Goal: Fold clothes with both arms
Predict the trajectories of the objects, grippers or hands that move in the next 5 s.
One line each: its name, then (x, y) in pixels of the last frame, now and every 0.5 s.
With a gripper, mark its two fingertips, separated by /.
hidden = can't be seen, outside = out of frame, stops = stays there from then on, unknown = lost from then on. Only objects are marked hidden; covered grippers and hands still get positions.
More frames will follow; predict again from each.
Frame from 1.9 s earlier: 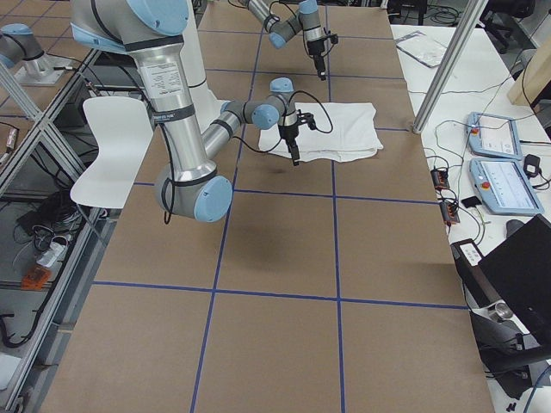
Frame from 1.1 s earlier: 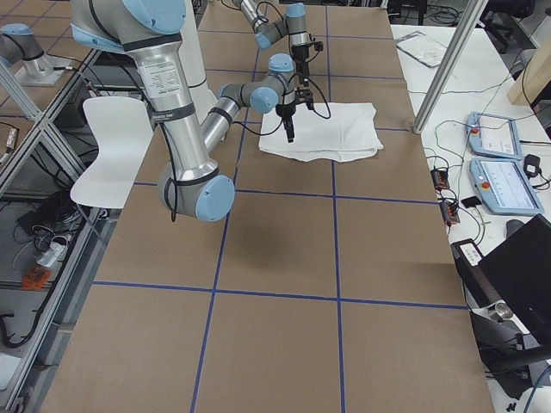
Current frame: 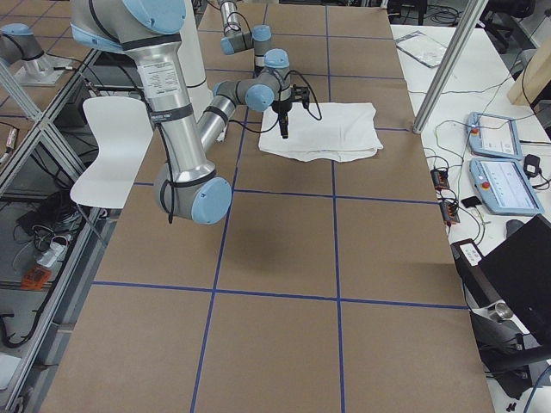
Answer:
robot's right gripper: (284, 122)/(285, 138) (285, 123)/(285, 139) (285, 125)/(286, 141) (285, 126)/(286, 141) (285, 126)/(286, 142) (282, 124)/(280, 140) (272, 123)/(262, 137) (274, 131)/(260, 141) (273, 135)/(259, 145) (270, 138)/(256, 147) (270, 140)/(255, 149)

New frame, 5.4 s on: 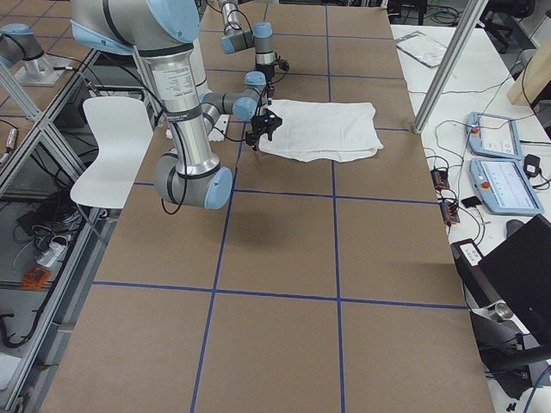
white shirt: (320, 131) (320, 131) (320, 131) (320, 131) (319, 131) (319, 132) (304, 127) (298, 126) (292, 126) (291, 126) (296, 126)
robot's left gripper: (269, 106)/(269, 106) (269, 106)/(269, 106) (269, 106)/(270, 107) (269, 106)/(270, 107) (269, 106)/(269, 106) (267, 101)/(267, 101) (255, 89)/(255, 89) (238, 81)/(238, 82) (238, 79)/(238, 79) (265, 79)/(265, 79) (287, 77)/(287, 77)
robot's right gripper: (269, 141)/(255, 150) (268, 142)/(256, 150) (267, 142)/(257, 150) (264, 145)/(263, 145) (265, 141)/(264, 142) (265, 135)/(265, 135) (254, 123)/(254, 123) (234, 112)/(233, 113) (244, 114)/(243, 115) (267, 114)/(267, 115) (285, 116)/(284, 117)

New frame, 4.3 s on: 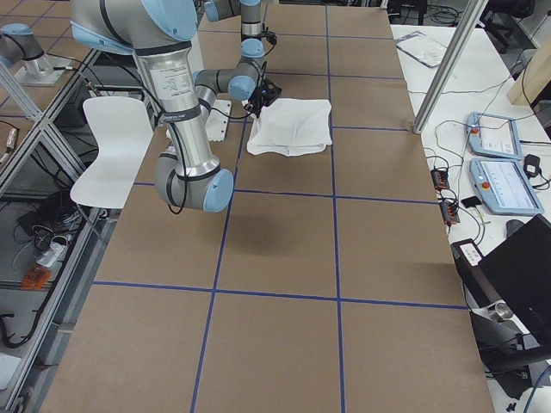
white shirt: (289, 126) (294, 126) (298, 127) (301, 127) (303, 127) stops
robot's left gripper: (253, 81)/(253, 81) (281, 75)/(281, 75) (293, 82)/(293, 82) (300, 82)/(300, 82) (310, 87)/(310, 87) (315, 90)/(315, 90) (317, 91)/(317, 91) (318, 86)/(324, 89) (324, 78)/(333, 81) (328, 70)/(337, 75) (328, 69)/(338, 74)
robot's right gripper: (258, 115)/(257, 115) (279, 115)/(279, 116) (294, 118)/(293, 118) (303, 120)/(303, 121) (310, 122)/(310, 123) (317, 126)/(316, 127) (320, 127)/(319, 129) (327, 121)/(316, 132) (318, 113)/(308, 127) (308, 116)/(303, 130) (313, 123)/(312, 135)

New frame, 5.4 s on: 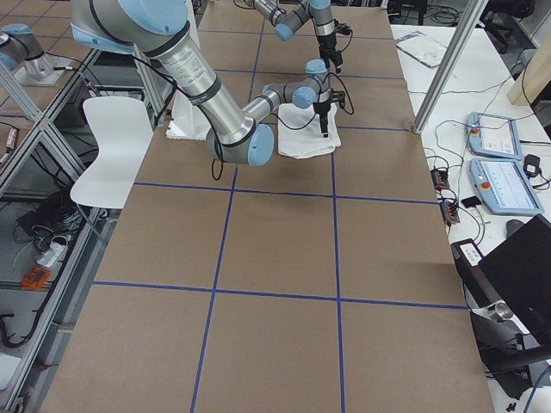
robot's left gripper: (328, 69)/(338, 74) (331, 65)/(340, 71) (340, 47)/(345, 53) (345, 19)/(344, 28) outside/(329, 7) outside/(319, 6) outside/(312, 7) outside stops
robot's right gripper: (325, 124)/(325, 137) (337, 121)/(338, 134) (352, 133)/(355, 148) (352, 168)/(359, 185) (327, 214)/(335, 237) (313, 237)/(318, 262) (310, 236)/(311, 262) (310, 236)/(309, 264) (305, 245)/(303, 274) (301, 265)/(299, 295) (297, 267)/(293, 298)

